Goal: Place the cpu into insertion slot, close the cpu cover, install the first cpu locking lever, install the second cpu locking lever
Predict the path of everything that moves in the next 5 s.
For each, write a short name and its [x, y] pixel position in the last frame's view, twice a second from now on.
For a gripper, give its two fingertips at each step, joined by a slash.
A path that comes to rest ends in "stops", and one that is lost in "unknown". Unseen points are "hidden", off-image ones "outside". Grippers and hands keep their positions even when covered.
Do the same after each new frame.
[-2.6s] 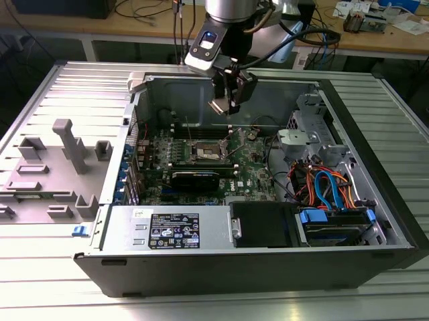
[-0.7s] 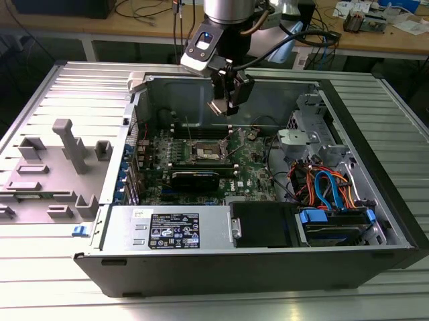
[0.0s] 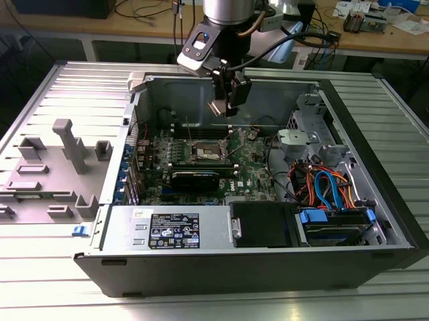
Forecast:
gripper: [229, 114]/[220, 101] [229, 114]/[220, 101] [229, 115]/[220, 101] [229, 115]/[220, 101] [227, 116]/[219, 102] [224, 117]/[217, 104] [223, 121]/[218, 107] stops

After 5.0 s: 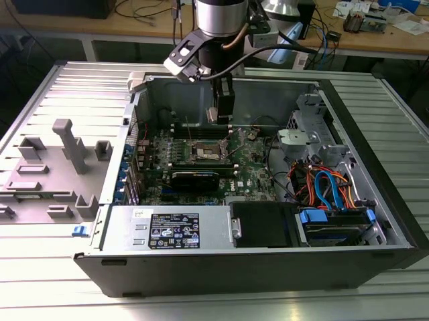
silver CPU chip: [217, 114] [216, 117] [215, 119] [214, 121] [213, 122] [212, 123] [212, 125] [211, 128] [211, 132] [210, 135] [210, 138]
gripper: [222, 123]/[219, 109] [221, 127]/[219, 112] [218, 129]/[217, 115] [215, 131]/[214, 117] [215, 132]/[214, 117] [215, 132]/[214, 117] [215, 132]/[214, 117] [214, 135]/[213, 121] [214, 139]/[213, 125] [213, 143]/[212, 129] [213, 147]/[212, 133]

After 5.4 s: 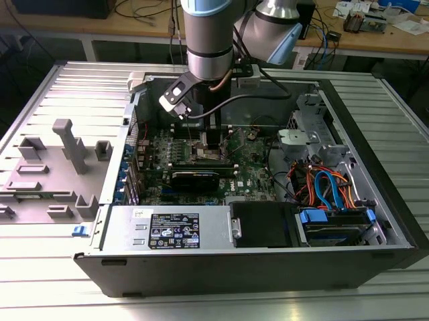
silver CPU chip: [210, 140] [210, 140] [210, 140] [209, 142] [208, 144] [208, 145] [208, 146] [208, 147] stops
gripper: [213, 148]/[212, 134] [213, 148]/[212, 134] [213, 148]/[212, 134] [212, 148]/[212, 134] [211, 151]/[210, 137] [210, 153]/[209, 139] [210, 154]/[209, 140] stops

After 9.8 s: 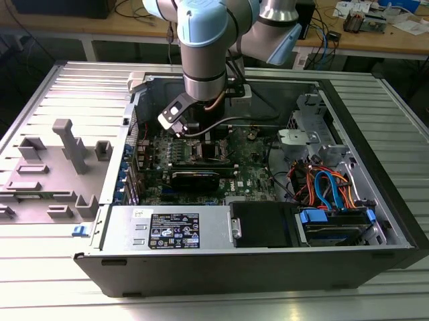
gripper: [208, 160]/[208, 144] [209, 160]/[208, 144] [209, 157]/[208, 141] [208, 154]/[207, 139] [208, 149]/[207, 142] [208, 146]/[208, 146] stops

